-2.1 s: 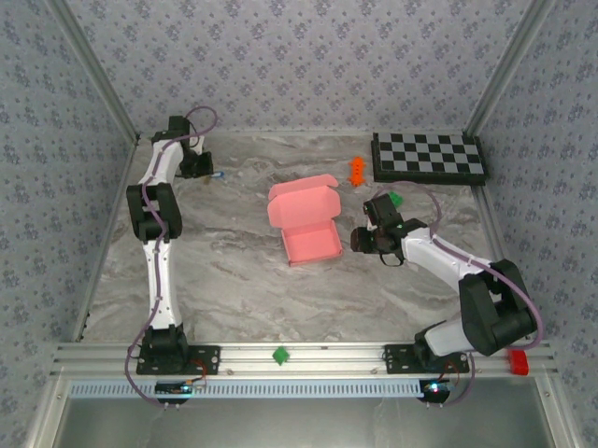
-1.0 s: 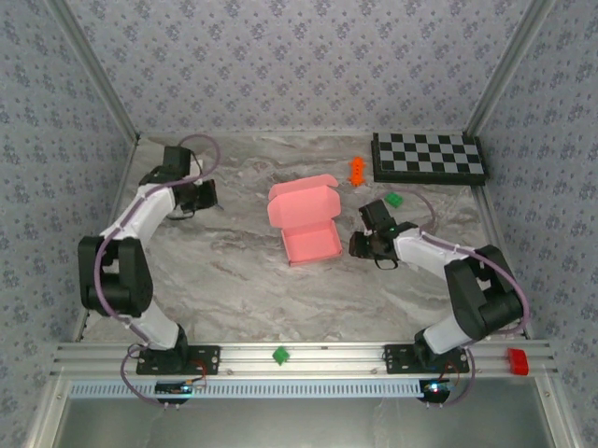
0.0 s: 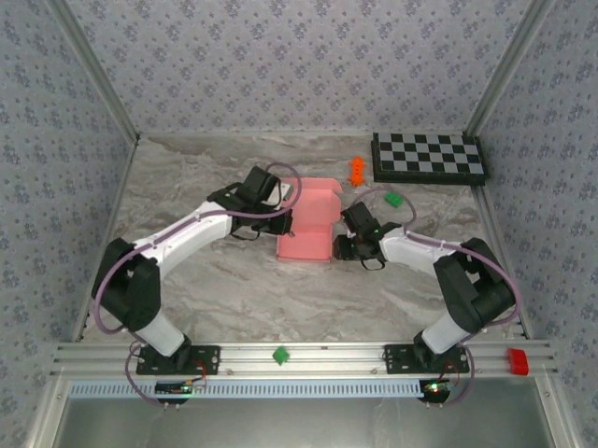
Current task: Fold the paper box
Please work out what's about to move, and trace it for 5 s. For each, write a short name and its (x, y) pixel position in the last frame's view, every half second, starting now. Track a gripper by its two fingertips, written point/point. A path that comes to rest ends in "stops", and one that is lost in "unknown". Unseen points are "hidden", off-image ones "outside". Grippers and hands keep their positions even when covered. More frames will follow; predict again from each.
key with blue tag: (290, 233) (315, 242) hidden (309, 246) stops
robot's left gripper: (288, 225)/(288, 225) (316, 236)/(316, 236) (312, 237)/(313, 237) (300, 238)/(305, 240) (286, 221)/(296, 224) (254, 205)/(270, 210) (258, 193)/(274, 197) (268, 194)/(279, 196) (271, 194)/(280, 196) stops
robot's right gripper: (339, 250)/(350, 250) (345, 245)/(356, 246) (346, 247)/(357, 247) (346, 247)/(357, 247) (347, 239)/(359, 239) (347, 218)/(363, 217) (341, 203)/(356, 202) (337, 205)/(349, 205) (333, 199)/(344, 199) stops

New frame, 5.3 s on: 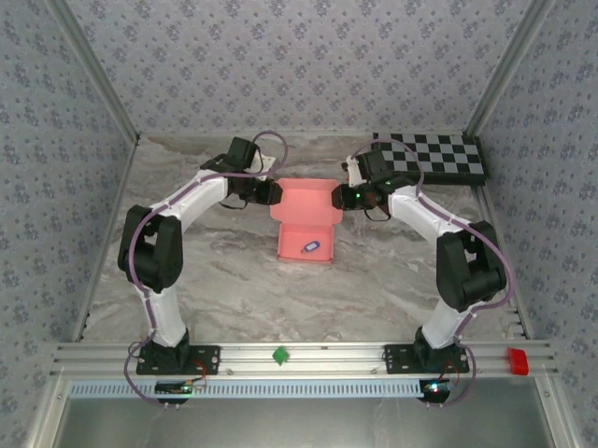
pink paper box: (306, 220) (304, 214) (303, 206) (301, 191) (299, 195) stops
key with blue tag: (310, 246) (308, 240) (306, 231) (306, 221) (300, 225) (298, 227) (296, 229) stops
robot's left gripper: (273, 198)/(279, 198) (276, 195)/(277, 195) (273, 185)/(273, 185) (270, 177)/(270, 177) (269, 181)/(270, 181) (269, 182)/(272, 181) (269, 185)/(273, 185) (260, 188)/(274, 188) (256, 175)/(273, 176) (265, 183)/(279, 183) (268, 182)/(278, 182)
robot's right gripper: (335, 200)/(342, 199) (336, 198)/(338, 198) (334, 187)/(334, 187) (327, 172)/(327, 172) (325, 175)/(325, 175) (324, 178)/(325, 178) (325, 183)/(327, 183) (324, 186)/(337, 182) (329, 175)/(342, 172) (327, 184)/(338, 182) (325, 184)/(332, 183)

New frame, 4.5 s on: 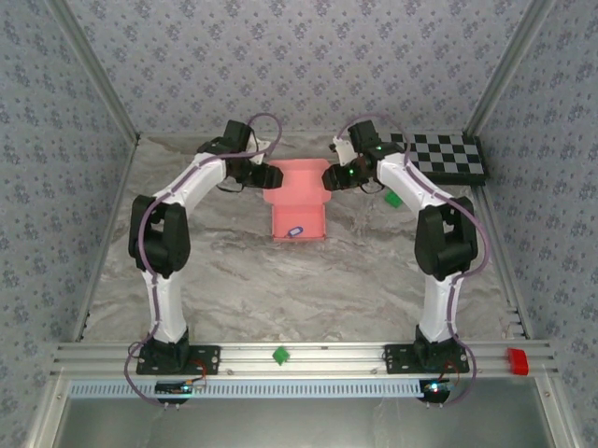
key with blue tag: (294, 231) (294, 231) (294, 229) (294, 226) (293, 221) (293, 215) (292, 214) (293, 218) stops
robot's right gripper: (327, 185)/(338, 182) (325, 184)/(332, 183) (326, 181)/(331, 180) (328, 181)/(329, 180) (327, 178)/(327, 178) (324, 176)/(324, 175) (322, 176)/(323, 176) (320, 176)/(323, 176) (319, 178)/(323, 177) (320, 184)/(324, 184) (319, 185)/(323, 184)

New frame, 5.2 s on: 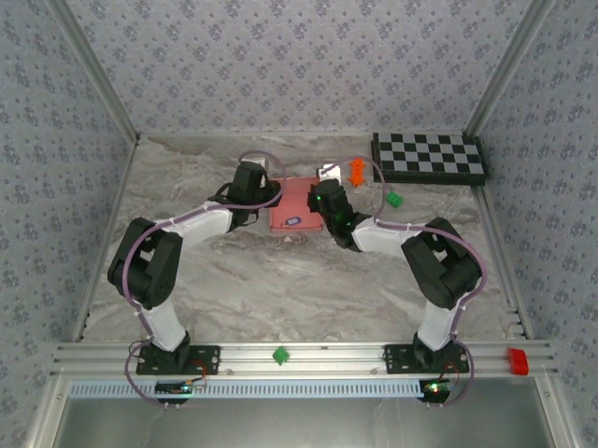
pink paper box: (296, 204) (296, 204) (296, 205) (295, 205) (295, 207) (295, 210) (294, 212) (293, 213) (292, 215) (291, 218) (290, 221)
robot's left gripper: (267, 190)/(276, 189) (266, 191)/(276, 190) (262, 194)/(273, 192) (264, 194)/(270, 192) (266, 194)/(274, 192) (265, 200)/(272, 198) (266, 201)/(273, 199) (266, 204)/(271, 201) (267, 205)/(270, 204) (264, 213)/(268, 212) (262, 221)/(267, 219)
robot's right gripper: (318, 185)/(322, 184) (318, 185)/(323, 185) (319, 185)/(323, 185) (321, 186)/(323, 186) (320, 187)/(322, 187) (319, 190)/(321, 190) (319, 192)/(321, 192) (319, 194)/(320, 194) (318, 196)/(319, 196) (317, 201)/(318, 201) (316, 207)/(317, 207)

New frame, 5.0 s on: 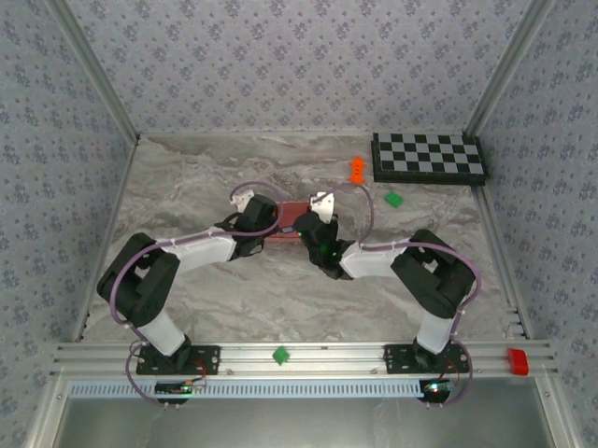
robot's left gripper: (262, 221)/(267, 219) (260, 223)/(265, 220) (249, 225)/(257, 222) (233, 219)/(242, 216) (250, 191)/(259, 189) (262, 208)/(271, 207) (262, 210)/(271, 208) (262, 211)/(271, 210) (260, 211)/(269, 210) (260, 212)/(269, 211) (260, 225)/(269, 223)
robot's right gripper: (316, 207)/(317, 207) (317, 210)/(318, 211) (318, 212)/(319, 212) (318, 212)/(319, 213) (318, 214)/(319, 214) (317, 217)/(320, 218) (316, 218)/(330, 219) (326, 228)/(343, 227) (322, 209)/(337, 209) (314, 217)/(326, 216) (311, 219)/(323, 219)

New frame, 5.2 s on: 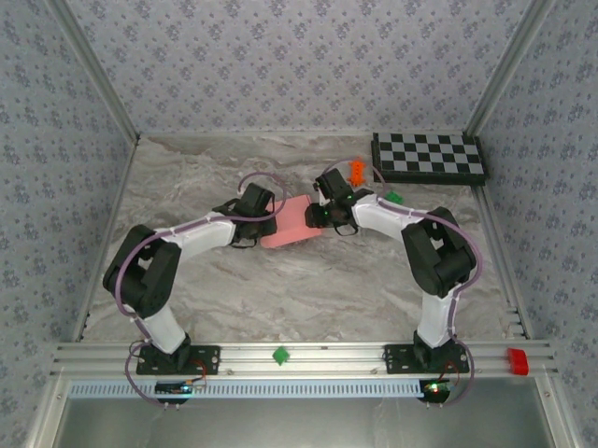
pink paper box: (290, 221) (295, 222) (295, 224) (295, 224) (298, 227) stops
robot's left gripper: (260, 226)/(269, 224) (268, 232)/(277, 230) (257, 217)/(268, 215) (258, 197)/(258, 197) (265, 214)/(265, 214) (267, 233)/(267, 233) (262, 238)/(262, 238) (263, 230)/(271, 229) (269, 227)/(280, 224) (275, 228)/(286, 225) (276, 228)/(285, 225)
robot's right gripper: (311, 219)/(322, 219) (313, 213)/(324, 212) (326, 203)/(338, 202) (342, 247)/(353, 247) (330, 250)/(334, 250) (331, 233)/(335, 234) (341, 231)/(341, 231) (330, 235)/(341, 239) (319, 230)/(330, 235) (313, 231)/(324, 237) (310, 230)/(317, 235)

